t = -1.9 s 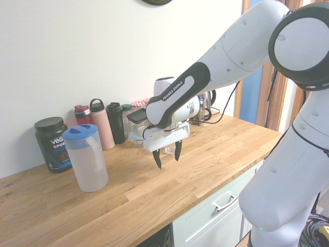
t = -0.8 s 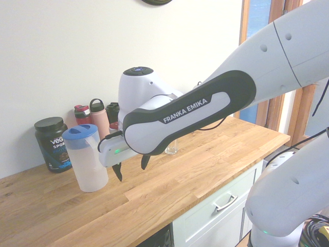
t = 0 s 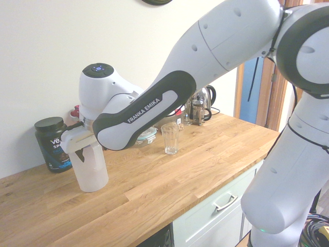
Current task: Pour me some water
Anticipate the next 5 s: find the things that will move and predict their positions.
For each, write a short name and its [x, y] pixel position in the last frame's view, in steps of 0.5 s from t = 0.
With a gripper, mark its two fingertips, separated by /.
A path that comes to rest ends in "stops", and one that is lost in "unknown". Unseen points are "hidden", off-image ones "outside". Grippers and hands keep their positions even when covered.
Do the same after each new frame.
translucent pitcher with blue lid: [86, 157] [84, 157] [84, 157] [84, 157] [96, 155] [130, 150] [165, 144] [199, 138] [223, 133] [213, 128] [210, 122]
robot gripper: [83, 162]/[105, 151] [82, 159]/[102, 149] [86, 158]/[98, 151] [90, 156]/[96, 152] [103, 154]/[108, 150] [138, 146]/[144, 143] [174, 138]/[179, 135] [209, 132]/[214, 130] [233, 127]/[238, 125] [224, 120]/[228, 118] [219, 111]/[221, 109]

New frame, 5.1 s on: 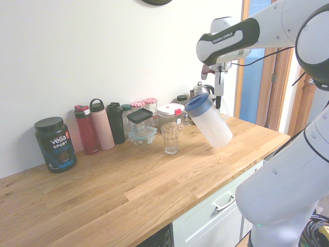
translucent pitcher with blue lid: [209, 120] [203, 117] [198, 116] [199, 117] [198, 118] [206, 119] [213, 119] [210, 121] [200, 110] [180, 102] [149, 118]
robot gripper: [217, 109]/[220, 107] [209, 105]/[211, 103] [201, 104]/[203, 102] [200, 105]/[202, 103] [199, 106]/[201, 104] [211, 107]/[213, 105] [223, 108]/[226, 106] [220, 114]/[224, 112] [209, 108]/[214, 105] [188, 104]/[193, 101] [159, 119]/[164, 115]

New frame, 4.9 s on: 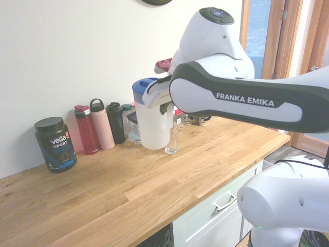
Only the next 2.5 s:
translucent pitcher with blue lid: [153, 113] [122, 145] [88, 165] [88, 164] [92, 160] [91, 160]
robot gripper: [162, 115]/[168, 111] [133, 146]/[138, 142] [97, 162]/[103, 157] [94, 163]/[100, 158] [99, 160]/[105, 155] [97, 163]/[108, 155]

